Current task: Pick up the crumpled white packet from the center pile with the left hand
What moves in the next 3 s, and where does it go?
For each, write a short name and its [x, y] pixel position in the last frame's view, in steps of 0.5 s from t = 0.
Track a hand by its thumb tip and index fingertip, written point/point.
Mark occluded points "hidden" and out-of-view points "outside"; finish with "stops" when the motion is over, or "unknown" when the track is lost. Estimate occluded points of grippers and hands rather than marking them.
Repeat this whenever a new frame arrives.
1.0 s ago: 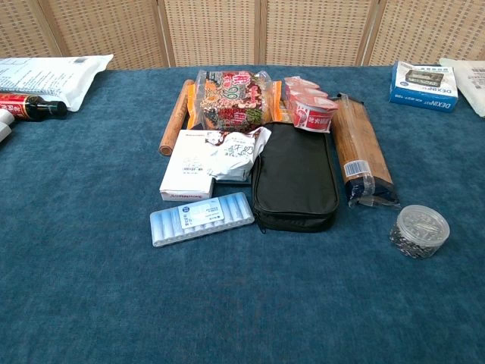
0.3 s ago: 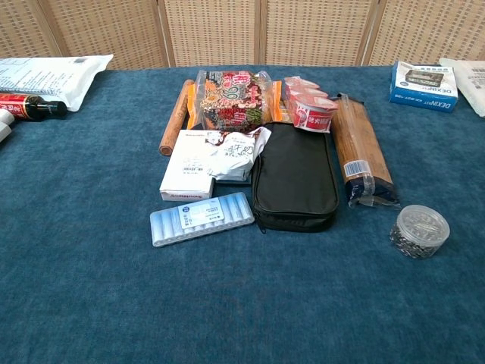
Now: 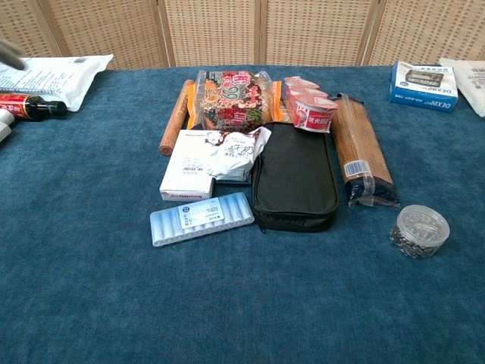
crumpled white packet: [233, 153] [233, 153] [233, 153] [228, 152] [216, 151] [179, 77] hidden
brown wooden rod: [177, 118] [177, 118] [177, 118] [175, 118] [170, 118] [167, 118] [166, 118]
left robot hand: [0, 136]/[23, 67] [113, 154]/[151, 88] [185, 168]/[217, 104] [209, 177]/[233, 122] [215, 172]/[221, 128] [191, 100]/[178, 51] outside

